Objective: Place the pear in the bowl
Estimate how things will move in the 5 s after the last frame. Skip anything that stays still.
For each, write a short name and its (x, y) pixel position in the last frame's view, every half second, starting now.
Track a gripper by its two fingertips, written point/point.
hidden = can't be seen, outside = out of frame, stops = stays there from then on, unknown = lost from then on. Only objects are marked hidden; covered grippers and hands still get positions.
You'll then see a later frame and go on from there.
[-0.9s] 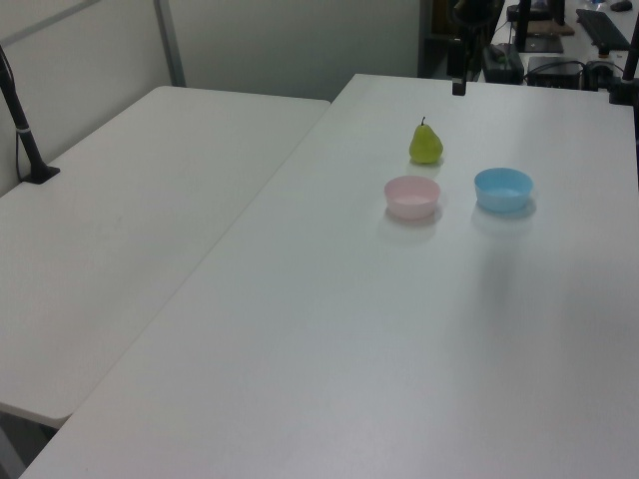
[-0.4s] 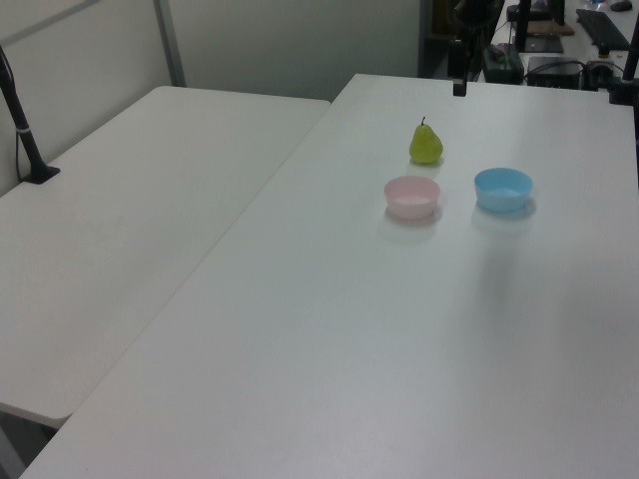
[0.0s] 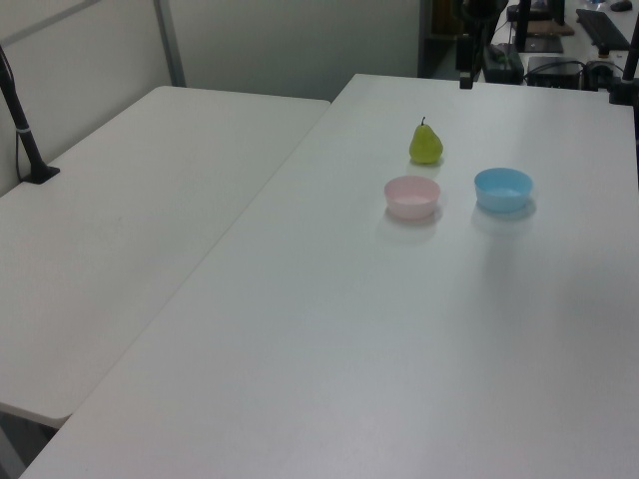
green pear: (426, 145) (426, 145) (426, 145) (426, 145) (426, 145) (426, 146) (426, 141) (431, 121) (417, 135) (414, 171) (414, 176)
gripper: (477, 65)/(467, 88) (469, 55)/(459, 73) (458, 75)/(447, 93) (443, 113)/(433, 132) (429, 133)/(419, 152) (425, 140)/(417, 158) (423, 140)/(417, 155) (430, 119)/(423, 133) (416, 129)/(406, 143) (414, 165)/(400, 181) (413, 170)/(399, 186)

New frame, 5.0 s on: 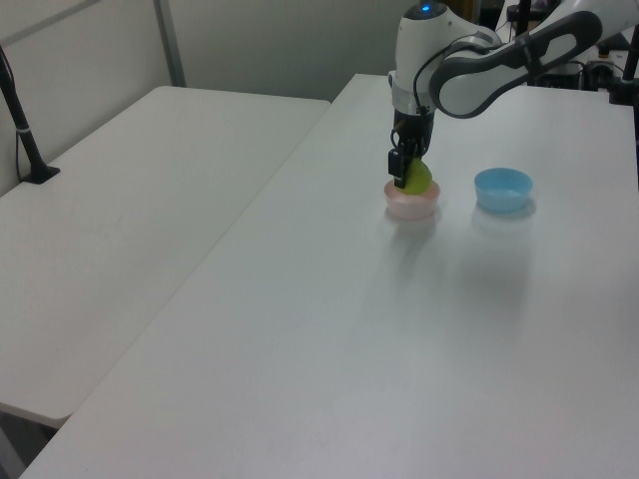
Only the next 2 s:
green pear: (414, 176) (415, 184) (415, 190) stops
gripper: (413, 170)/(399, 186) (413, 181)/(399, 196) (416, 174)/(396, 196) (423, 126)/(401, 148) (455, 90)/(439, 112)

